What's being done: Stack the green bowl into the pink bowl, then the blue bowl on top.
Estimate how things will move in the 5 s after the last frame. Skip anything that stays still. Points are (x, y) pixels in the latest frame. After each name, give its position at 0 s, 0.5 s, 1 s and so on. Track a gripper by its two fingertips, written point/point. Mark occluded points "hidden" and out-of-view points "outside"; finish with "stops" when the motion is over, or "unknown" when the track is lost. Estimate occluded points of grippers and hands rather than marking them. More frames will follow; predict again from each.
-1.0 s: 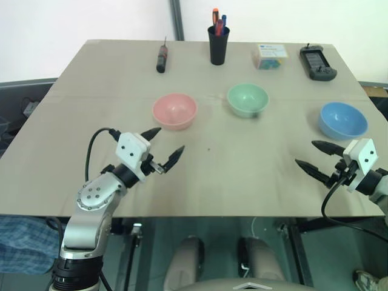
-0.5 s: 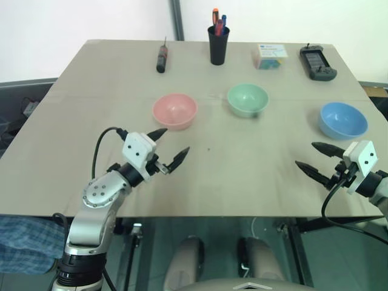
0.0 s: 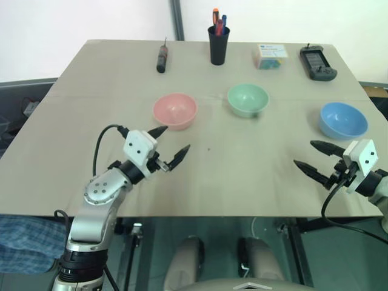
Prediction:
pink bowl: (175, 112) (175, 112) (175, 112) (175, 109) (211, 129) (225, 141) stops
green bowl: (248, 101) (248, 101) (248, 101) (248, 101) (248, 101) (248, 100) (247, 100) (246, 100) (244, 100) (244, 99) (243, 93)
left gripper: (169, 126)/(190, 144) (168, 115)/(187, 135) (170, 118)/(189, 137) (182, 123)/(190, 128) (213, 147)/(217, 153) (220, 145)/(223, 157) (197, 119)/(211, 137) (176, 113)/(196, 130) (166, 116)/(187, 132) (168, 115)/(189, 133) (170, 115)/(191, 134)
right gripper: (310, 142)/(293, 160) (292, 135)/(278, 159) (292, 130)/(277, 154) (292, 132)/(278, 156) (292, 133)/(278, 157) (296, 131)/(281, 155) (306, 125)/(291, 146) (299, 105)/(286, 126) (275, 94)/(269, 116) (256, 96)/(257, 114) (253, 99)/(252, 112)

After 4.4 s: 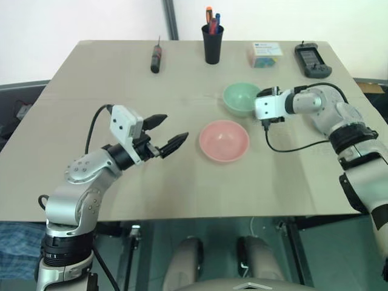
green bowl: (244, 100) (243, 94) (242, 89) (240, 91) (229, 119) (225, 140) stops
blue bowl: hidden hidden hidden (338, 119) hidden hidden (342, 120) (340, 119) (348, 117) (330, 105) (273, 105)
left gripper: (168, 115)/(189, 133) (170, 115)/(191, 134) (172, 116)/(193, 135) (176, 117)/(195, 138) (176, 115)/(190, 141) (178, 118)/(190, 144) (187, 116)/(200, 143) (208, 109)/(219, 137) (213, 106)/(225, 134) (209, 109)/(220, 136) (180, 118)/(193, 143)
right gripper: (256, 95)/(258, 115) (253, 99)/(253, 112) (250, 102)/(248, 110) (248, 112)/(246, 116) (238, 142)/(239, 147) (232, 135)/(239, 154) (279, 111)/(277, 137) (325, 114)/(311, 135) (336, 121)/(329, 131) (319, 119)/(313, 125) (270, 123)/(266, 131)

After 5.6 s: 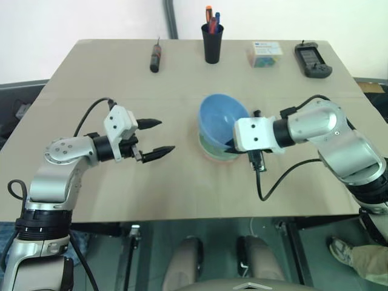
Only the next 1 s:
blue bowl: (224, 122) (226, 135) (226, 135)
right gripper: (226, 143)/(224, 151) (236, 115)/(235, 142) (298, 127)/(287, 149)

